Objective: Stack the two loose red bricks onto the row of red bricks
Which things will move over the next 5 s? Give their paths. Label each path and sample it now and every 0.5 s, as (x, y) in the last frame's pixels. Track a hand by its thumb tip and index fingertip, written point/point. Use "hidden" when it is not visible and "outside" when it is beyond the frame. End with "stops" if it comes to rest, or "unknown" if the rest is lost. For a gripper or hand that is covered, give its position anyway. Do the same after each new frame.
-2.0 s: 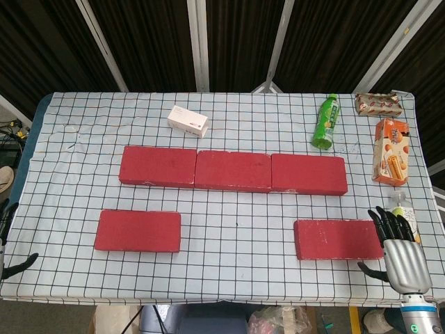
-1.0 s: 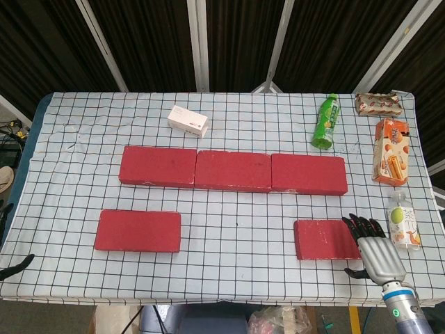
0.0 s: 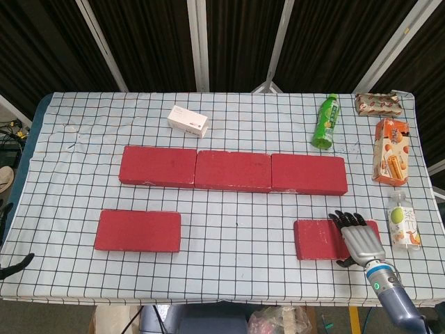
scuffed red brick: (339, 239) (339, 239) (337, 232) (333, 215) (306, 184) (277, 167) (274, 161) (276, 164) (278, 166) stops
left robot hand: (33, 254)/(13, 204) (35, 254)/(15, 204) (35, 255)/(15, 204) (35, 255)/(15, 204) (31, 251)/(10, 201) (27, 248)/(3, 199) stops
right robot hand: (337, 262)/(329, 214) (335, 261)/(327, 216) (331, 253)/(325, 210) (328, 237)/(321, 193) (301, 203)/(292, 161) (273, 182)/(265, 144) (268, 177)/(262, 139) (269, 180)/(264, 141) (271, 182)/(267, 143) stops

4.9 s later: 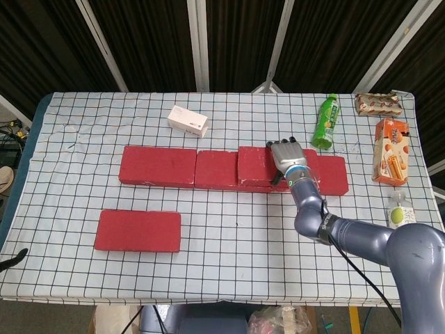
left robot hand: (26, 249)/(1, 199) (26, 249)/(1, 199) (26, 249)/(1, 199) (25, 249)/(1, 199) (34, 248)/(12, 198) (60, 248)/(44, 198) (97, 249)/(101, 198) (110, 253)/(123, 204) (119, 253)/(132, 206) (126, 252)/(140, 207) (130, 250)/(143, 205)
right robot hand: (272, 183)/(268, 144) (275, 184)/(270, 142) (275, 185)/(269, 141) (279, 179)/(274, 131) (326, 209)/(328, 157) (352, 246)/(368, 194) (357, 250)/(375, 199) stops

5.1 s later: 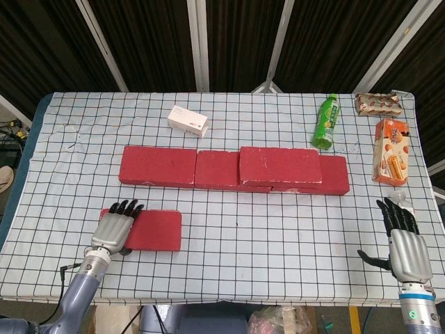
red brick: (139, 230) (140, 228) (138, 223) (144, 198) (171, 167) (182, 159) (186, 160) (189, 161) (192, 161) (194, 162) (197, 163)
left robot hand: (131, 250)/(143, 205) (130, 248)/(142, 204) (129, 244)/(140, 202) (135, 218)/(148, 176) (163, 186)/(173, 144) (174, 179)/(183, 136) (179, 178)/(188, 137) (181, 178)/(191, 138) (184, 179)/(193, 138) (186, 180)/(195, 139) (189, 180)/(198, 140)
right robot hand: (358, 250)/(377, 200) (358, 251)/(377, 201) (359, 251)/(379, 201) (362, 249)/(382, 200) (369, 247)/(391, 199) (367, 248)/(388, 200) (370, 247)/(392, 200) (371, 246)/(394, 200) stops

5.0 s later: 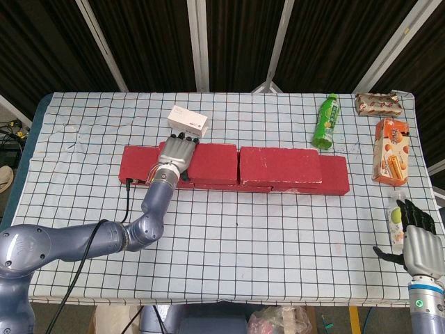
left robot hand: (189, 180)/(198, 140) (191, 181)/(200, 141) (191, 181)/(200, 140) (191, 181)/(201, 138) (191, 180)/(202, 134) (139, 168)/(147, 128) (126, 176)/(132, 143) (135, 184)/(141, 152) (143, 188)/(150, 157) (147, 190)/(155, 158) (148, 191)/(157, 159)

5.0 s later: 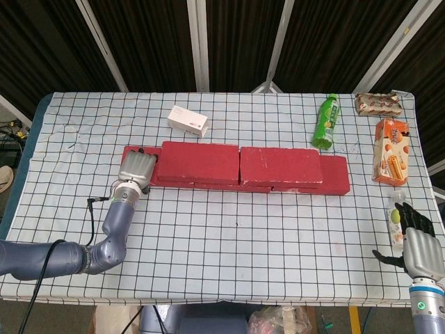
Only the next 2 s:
left robot hand: (148, 191)/(157, 159) (151, 192)/(160, 160) (153, 193)/(163, 161) (142, 191)/(149, 158) (133, 193)/(138, 157)

